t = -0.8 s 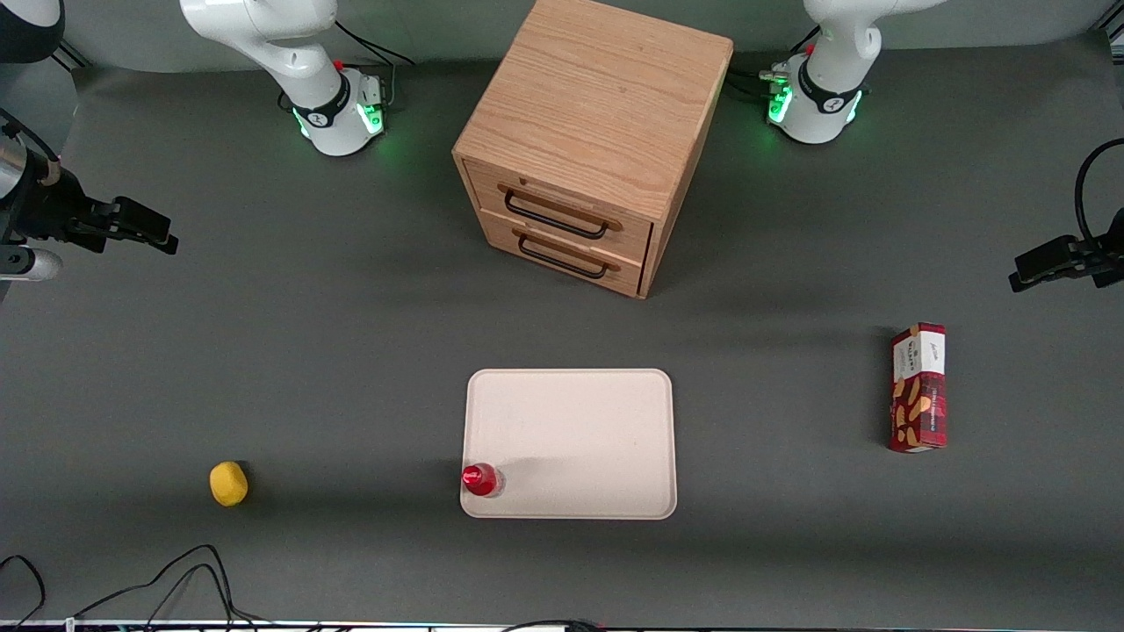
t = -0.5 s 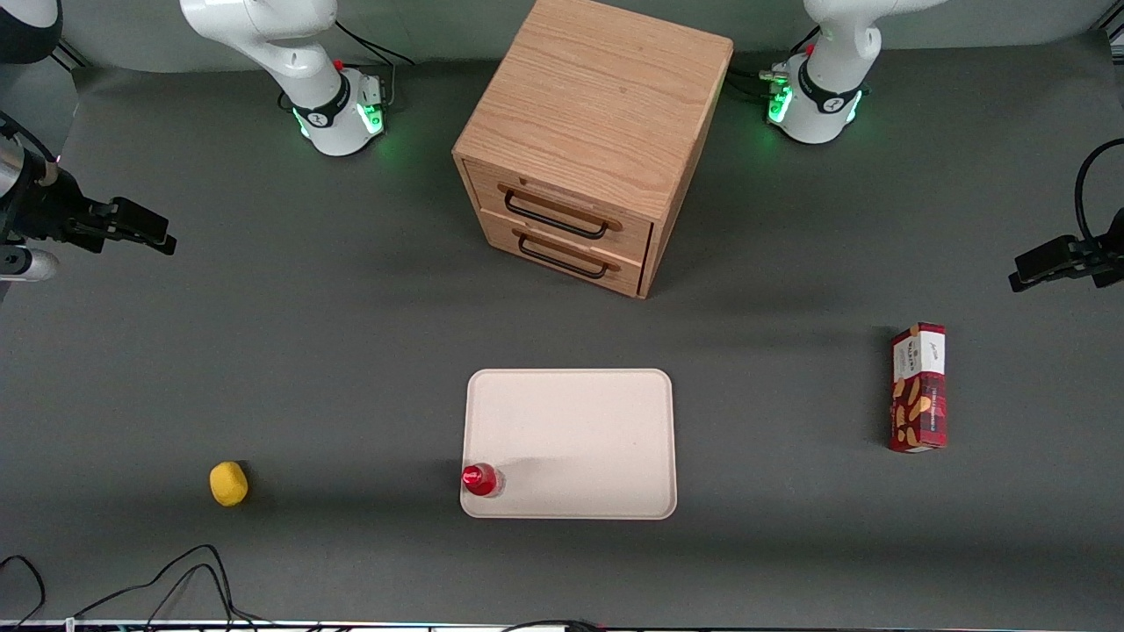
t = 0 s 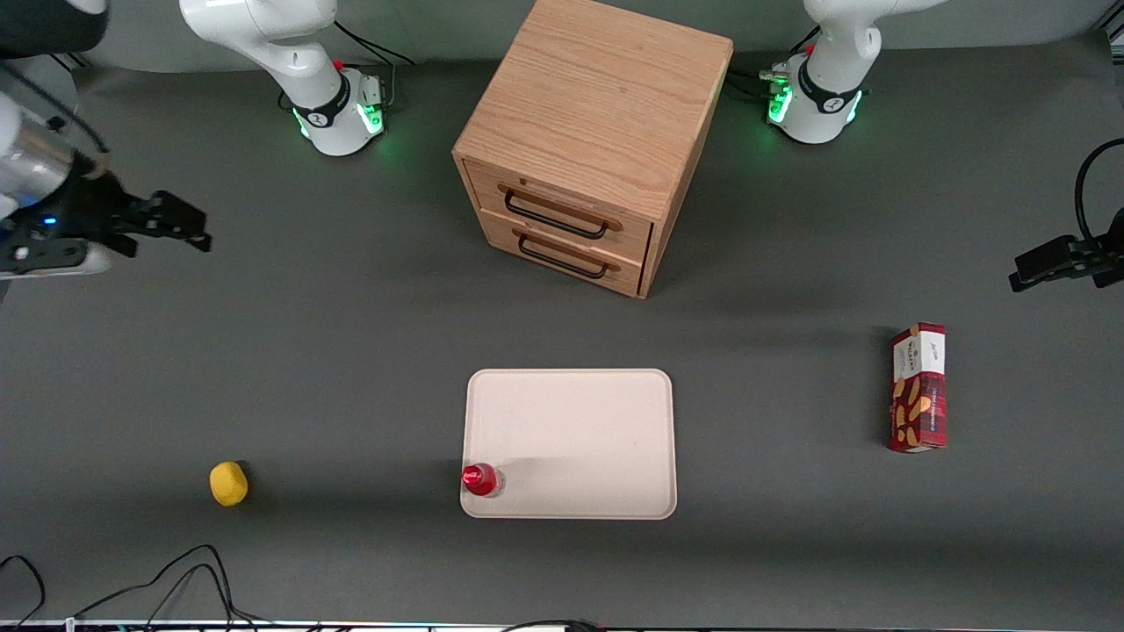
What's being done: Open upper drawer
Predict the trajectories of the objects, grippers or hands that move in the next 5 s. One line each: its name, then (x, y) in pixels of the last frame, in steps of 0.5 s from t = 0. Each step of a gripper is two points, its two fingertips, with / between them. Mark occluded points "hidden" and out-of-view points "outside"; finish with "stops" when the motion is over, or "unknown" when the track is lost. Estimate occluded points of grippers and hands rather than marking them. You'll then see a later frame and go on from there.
gripper: (140, 252)/(208, 246) (277, 235)/(343, 211) (439, 199)/(493, 158) (494, 203)/(539, 157) (504, 232)/(536, 180) (518, 255)/(539, 199) (520, 266)/(539, 211) (529, 268)/(547, 215) (538, 272)/(555, 220) (539, 275)/(556, 223) (534, 289)/(553, 238)

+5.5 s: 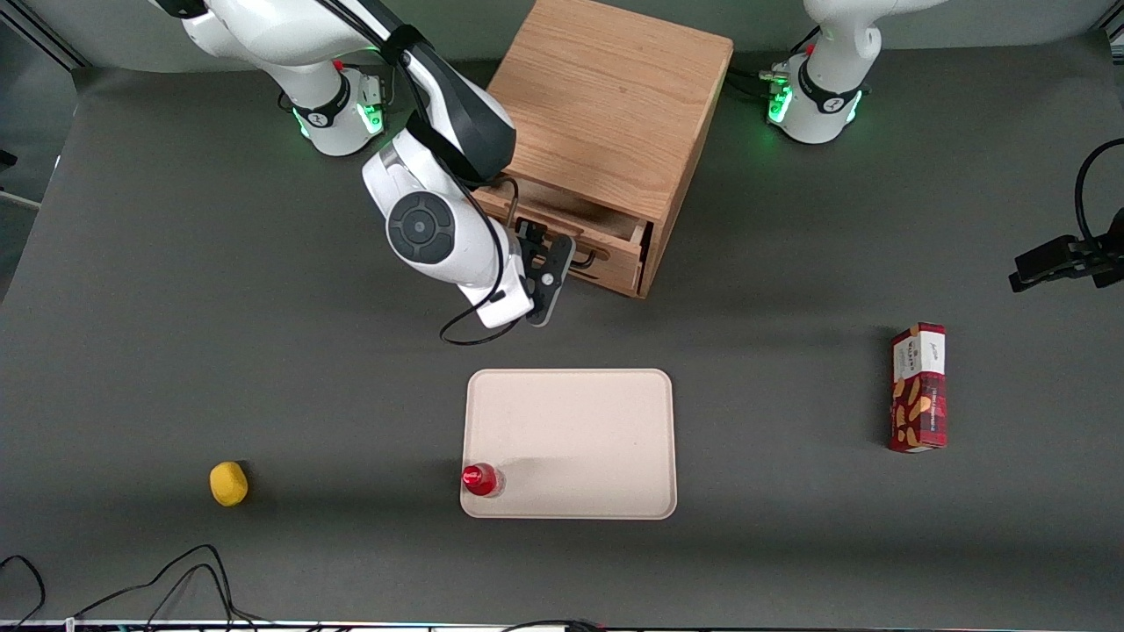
upper wooden drawer with black handle: (571, 184) (563, 203) (555, 221) (546, 241) (541, 253) (534, 268) stops
gripper: (523, 302)/(542, 250) (507, 326)/(527, 274) (494, 350)/(518, 298) (485, 367)/(509, 315) (477, 381)/(503, 329) (467, 399)/(495, 348) (465, 402)/(494, 350) (465, 404)/(494, 351) (390, 408)/(432, 349) (195, 379)/(258, 330) (106, 258)/(170, 250)

